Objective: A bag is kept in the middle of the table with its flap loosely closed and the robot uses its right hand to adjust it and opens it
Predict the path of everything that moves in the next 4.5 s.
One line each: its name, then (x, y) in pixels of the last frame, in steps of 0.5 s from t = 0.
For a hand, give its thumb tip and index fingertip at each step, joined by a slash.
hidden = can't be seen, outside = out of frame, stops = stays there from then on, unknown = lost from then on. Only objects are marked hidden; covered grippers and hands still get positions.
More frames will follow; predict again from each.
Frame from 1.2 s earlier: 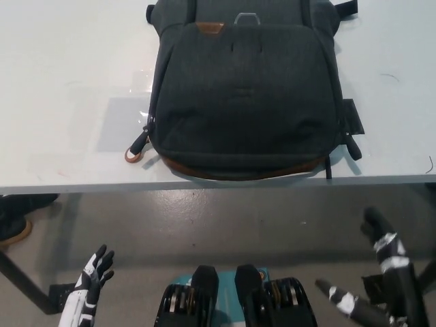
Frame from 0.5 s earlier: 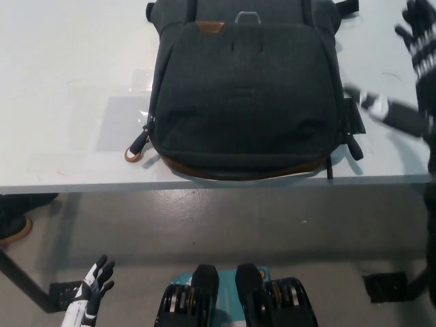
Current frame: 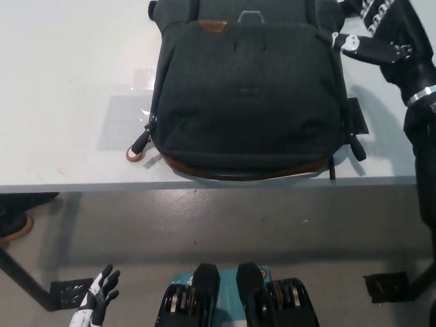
dark grey backpack with flap: (247, 83) (247, 83) (245, 84) (243, 84) (243, 84) (245, 83) (241, 114) (239, 139) stops
left robot hand: (102, 290)/(110, 265) (106, 294)/(115, 269) (107, 295)/(116, 269) (109, 293)/(119, 267) (110, 290)/(120, 265) (110, 286)/(120, 260) (105, 274)/(116, 248) (103, 269)/(113, 243) (102, 276)/(113, 250) (102, 284)/(113, 258)
right robot hand: (317, 34)/(344, 2) (295, 46)/(318, 0) (281, 52)/(296, 10) (285, 47)/(282, 20) (304, 51)/(288, 30) (317, 87)/(298, 70) (286, 218)/(285, 172) (271, 311)/(279, 258) (303, 326)/(312, 287) (323, 326)/(334, 281)

